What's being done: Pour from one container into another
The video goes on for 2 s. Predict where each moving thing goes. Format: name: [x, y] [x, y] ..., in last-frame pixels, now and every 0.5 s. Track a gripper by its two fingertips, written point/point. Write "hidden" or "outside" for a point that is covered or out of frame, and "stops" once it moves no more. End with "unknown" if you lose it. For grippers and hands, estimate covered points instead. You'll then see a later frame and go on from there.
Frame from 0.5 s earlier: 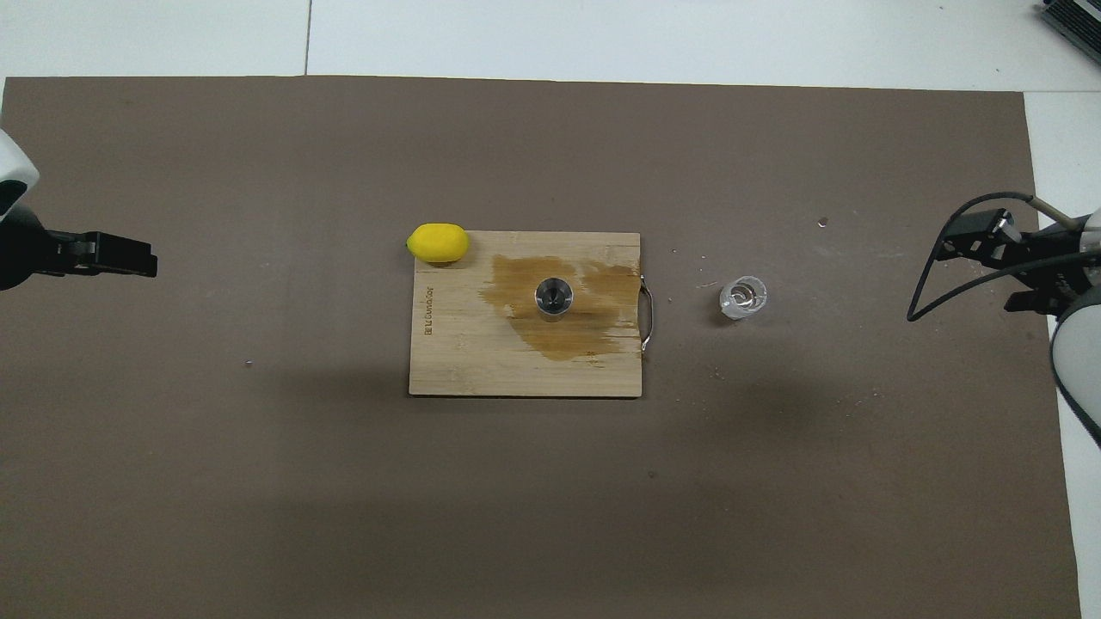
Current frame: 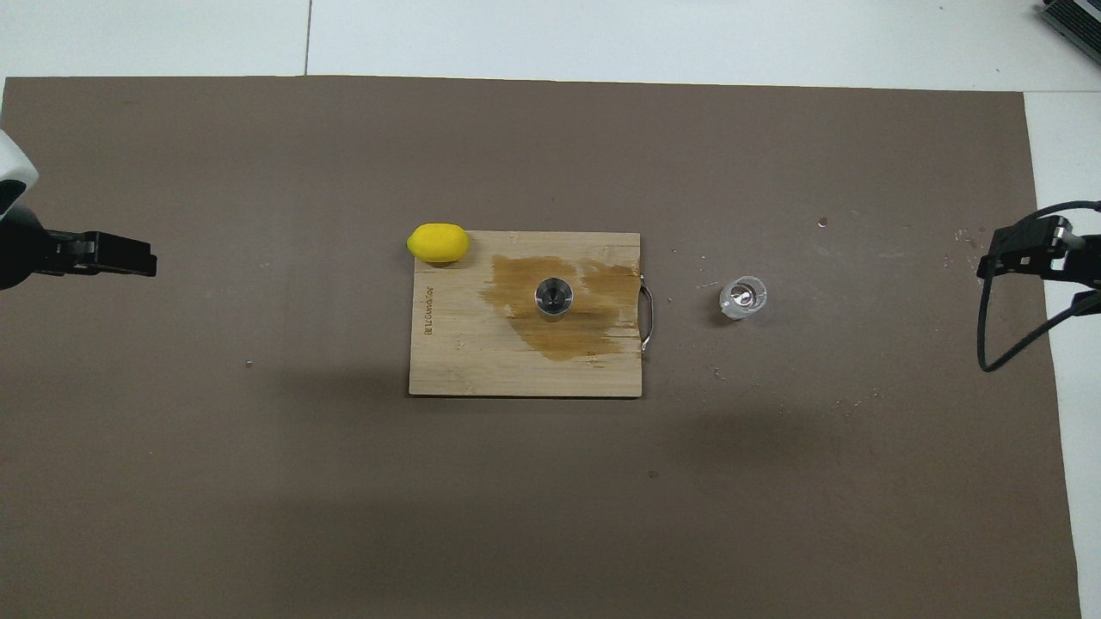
robot's left gripper: [147, 264]/[60, 265] [131, 274]/[41, 276] [107, 278]/[12, 279] stops
robot's right gripper: [1075, 303]/[987, 269] [1077, 318]/[983, 288] [1095, 317]/[997, 290] [1089, 315]/[990, 292] [1082, 314]/[983, 293]

